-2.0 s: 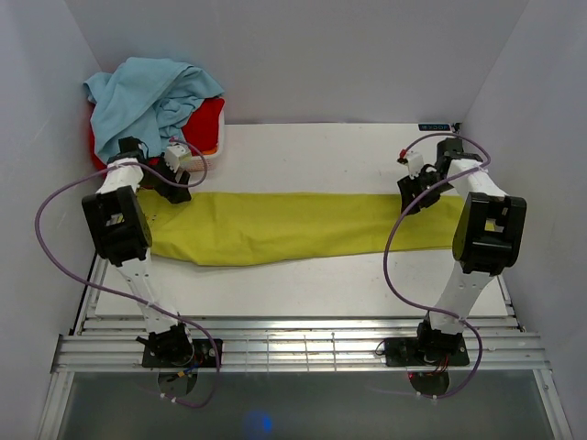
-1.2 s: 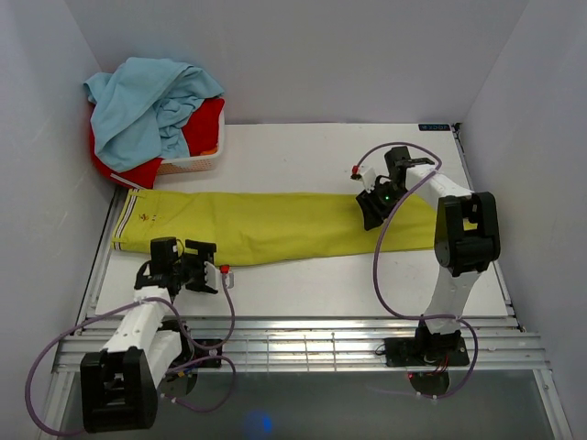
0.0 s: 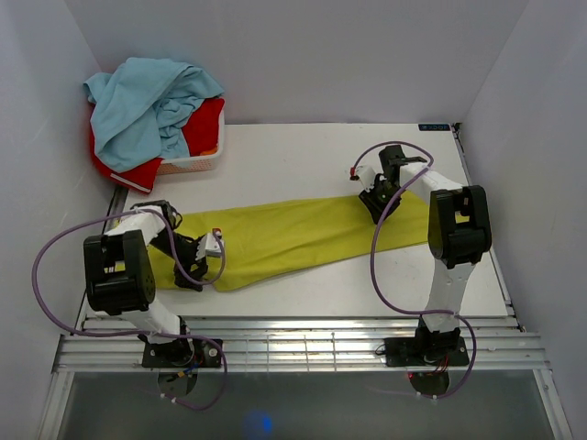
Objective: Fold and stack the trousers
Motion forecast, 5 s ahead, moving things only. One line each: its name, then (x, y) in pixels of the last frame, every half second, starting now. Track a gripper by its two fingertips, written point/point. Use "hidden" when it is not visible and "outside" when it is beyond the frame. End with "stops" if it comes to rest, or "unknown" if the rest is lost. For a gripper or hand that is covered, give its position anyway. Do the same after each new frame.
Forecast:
yellow trousers: (283, 238) (283, 238) (276, 229) (271, 223) (281, 225) (293, 230) (283, 232) (271, 234) (261, 235) stops
robot's left gripper: (205, 267)/(202, 289) (166, 227)/(179, 243) (152, 225)/(166, 236) (143, 213)/(158, 230) (142, 213)/(159, 230) (167, 226)/(182, 243) (188, 230)/(203, 244) (181, 234)/(199, 242) (180, 235)/(200, 241) (181, 236)/(200, 243) (194, 214)/(211, 226)
robot's right gripper: (376, 223)/(381, 218) (376, 222)/(381, 218) (433, 197)/(446, 195) (438, 220)/(450, 223) (425, 225)/(425, 225) (473, 209)/(473, 209) (439, 195)/(439, 195) (361, 198)/(361, 198) (306, 213)/(306, 213) (288, 229)/(296, 230) (338, 195)/(347, 194)

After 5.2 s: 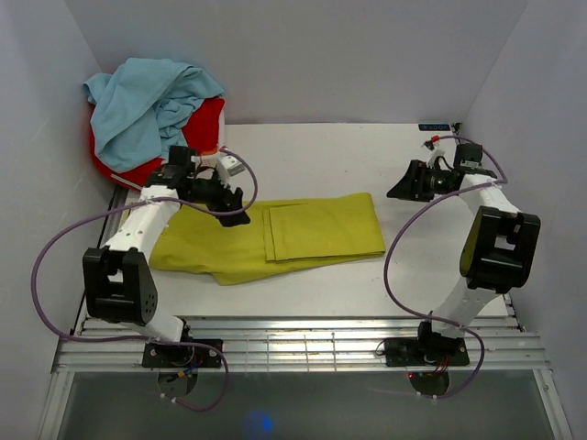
yellow trousers: (259, 236) (259, 236) (259, 236) (286, 231) (310, 225) (304, 224) (288, 226) (277, 217) (275, 217) (274, 220) (270, 224)
robot's left gripper: (237, 202)/(250, 220) (268, 229)/(279, 238) (220, 208)/(236, 211) (150, 223)/(169, 220) (168, 225)/(182, 222) (186, 232)/(196, 226) (189, 235)/(199, 230) (199, 237)/(199, 237) (210, 239)/(210, 239) (217, 240)/(217, 240) (219, 242)/(219, 242)
robot's right gripper: (385, 194)/(395, 197) (374, 223)/(383, 228) (369, 226)/(370, 227) (407, 210)/(407, 210) (422, 196)/(422, 196) (396, 185)/(396, 185) (380, 158)/(380, 158) (321, 153)/(321, 153) (268, 162)/(268, 162) (236, 192)/(236, 192) (221, 211)/(221, 211)

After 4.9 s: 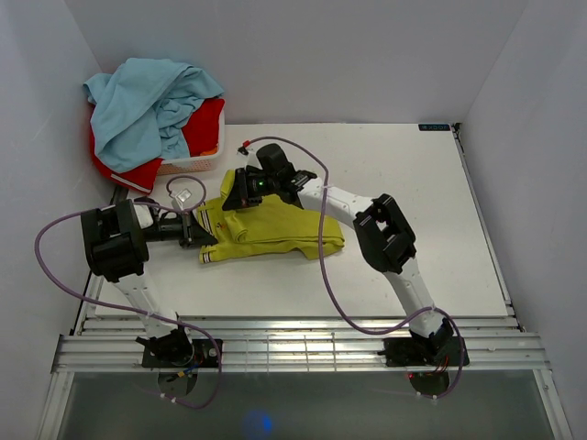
yellow trousers: (270, 224) (267, 224) (264, 224) (263, 224) (263, 224) (259, 227) (276, 224) stops
robot's left gripper: (218, 241)/(218, 241) (220, 243)/(220, 243) (220, 243)/(222, 241) (184, 239)/(196, 230) (201, 205)/(208, 206) (207, 246)/(211, 239) (216, 239)/(223, 231) (218, 212)/(226, 208) (233, 200)/(235, 200) (233, 205)/(236, 198) (227, 215)/(231, 214)
robot's right gripper: (222, 209)/(222, 209) (215, 212)/(215, 212) (207, 220)/(207, 220) (195, 219)/(208, 220) (262, 174)/(270, 171) (294, 237)/(300, 236) (318, 233)/(331, 226) (272, 174)/(274, 171) (302, 186)/(304, 185) (317, 195)/(322, 194) (312, 206)/(318, 201)

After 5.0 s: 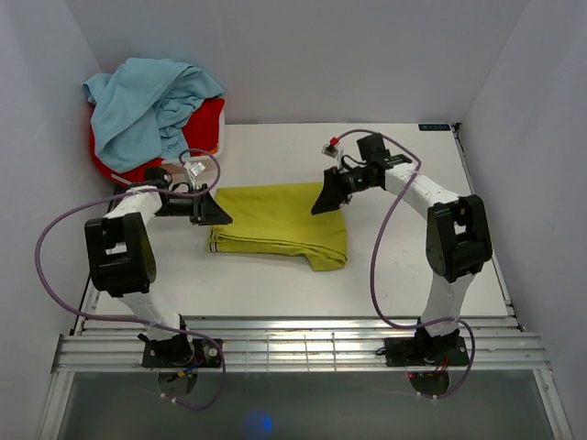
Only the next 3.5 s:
yellow trousers: (280, 222) (280, 226) (280, 226) (315, 210) (370, 186) (405, 166) (409, 153) (411, 145)
robot's left gripper: (228, 221)/(232, 219) (229, 244)/(233, 236) (164, 200)/(176, 196) (165, 204)/(179, 201) (167, 207)/(180, 204) (166, 209)/(180, 205) (165, 211)/(180, 207) (144, 195)/(165, 195)
robot's right gripper: (311, 212)/(316, 208) (316, 246)/(323, 246) (253, 219)/(267, 196) (260, 253)/(263, 242) (336, 208)/(337, 206) (386, 174)/(386, 171) (388, 162)/(389, 152) (392, 154)/(400, 128)

